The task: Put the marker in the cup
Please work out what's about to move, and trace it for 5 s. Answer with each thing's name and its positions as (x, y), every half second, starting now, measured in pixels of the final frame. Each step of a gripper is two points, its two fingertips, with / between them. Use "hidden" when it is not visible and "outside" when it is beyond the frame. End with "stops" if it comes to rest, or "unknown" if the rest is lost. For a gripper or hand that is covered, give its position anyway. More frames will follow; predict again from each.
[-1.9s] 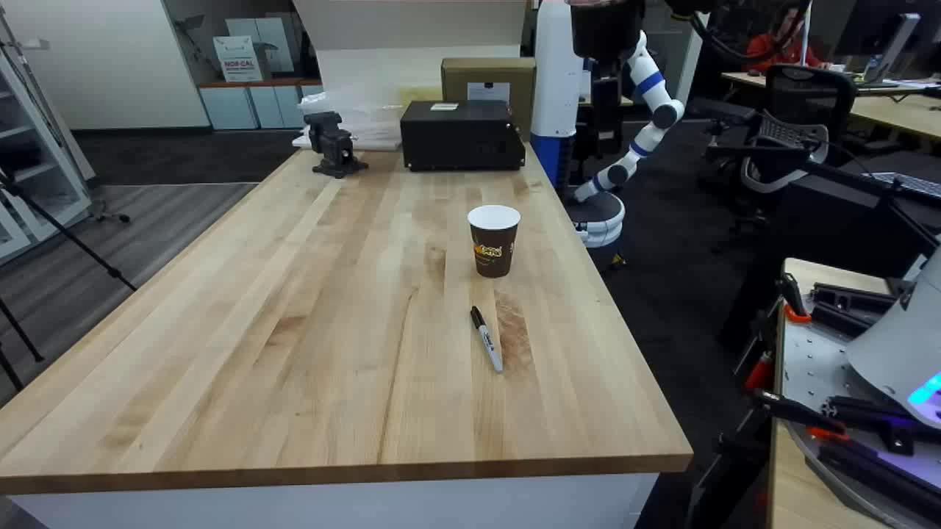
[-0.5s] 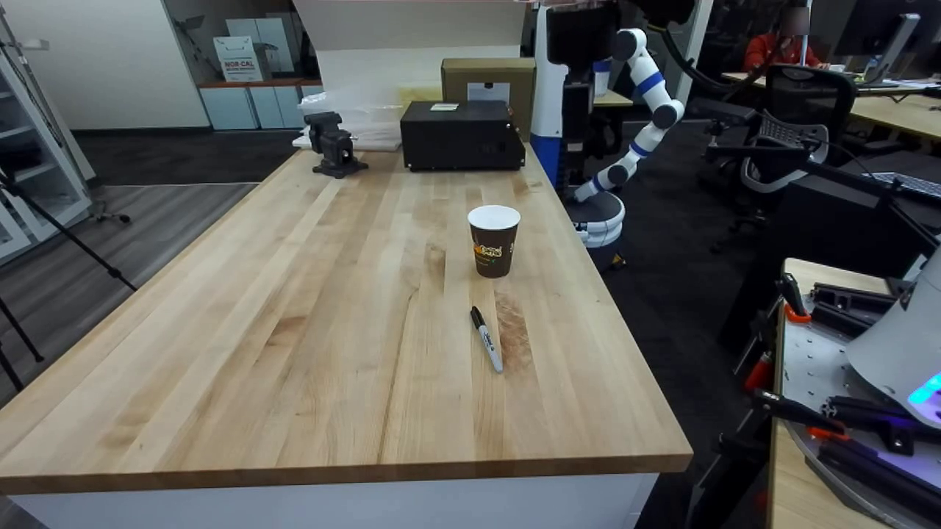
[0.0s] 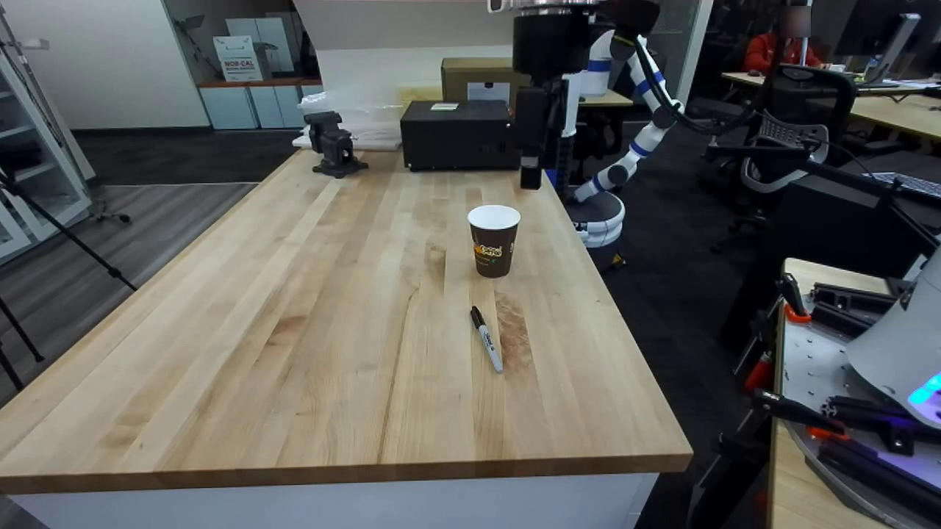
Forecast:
gray marker with black cap: (487, 338) (487, 338) (487, 338) (487, 338) (487, 338) (487, 338) (487, 338) (487, 338) (487, 338) (484, 338) (503, 306)
gripper: (547, 167)/(532, 187) (532, 183)/(510, 199) (530, 215)/(487, 233) (516, 264)/(456, 289) (513, 296)/(451, 315) (498, 311)/(439, 321) (492, 303)/(449, 308) (488, 311)/(451, 315) (502, 323)/(465, 327) (485, 324)/(475, 326) (498, 299)/(489, 300)

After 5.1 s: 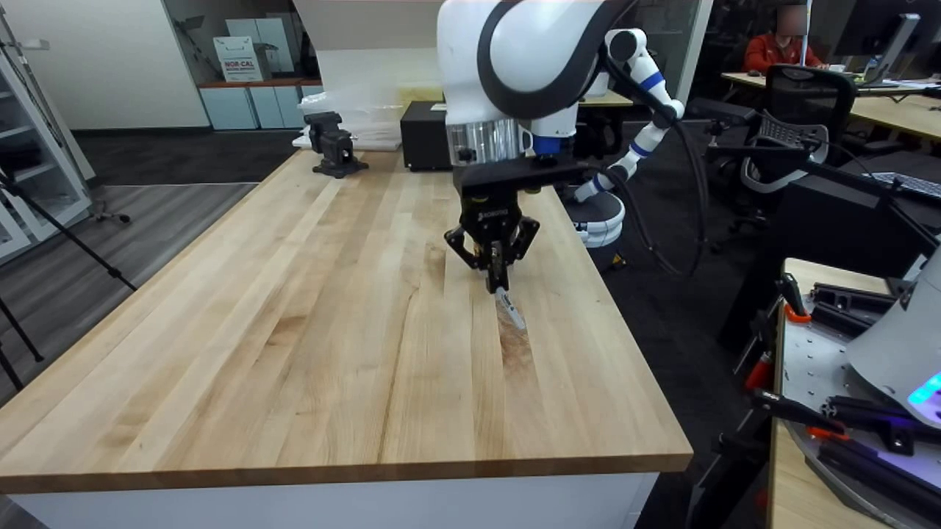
gray marker with black cap: (506, 301) (497, 227) (492, 210) (499, 200) (497, 190) (494, 191) (491, 196) (489, 202) stops
gripper: (501, 289)/(493, 291) (494, 210)/(486, 211) (483, 191)/(475, 193) (494, 182)/(487, 183) (494, 172)/(487, 173) (486, 177)/(479, 178) (485, 189)/(477, 191) stops

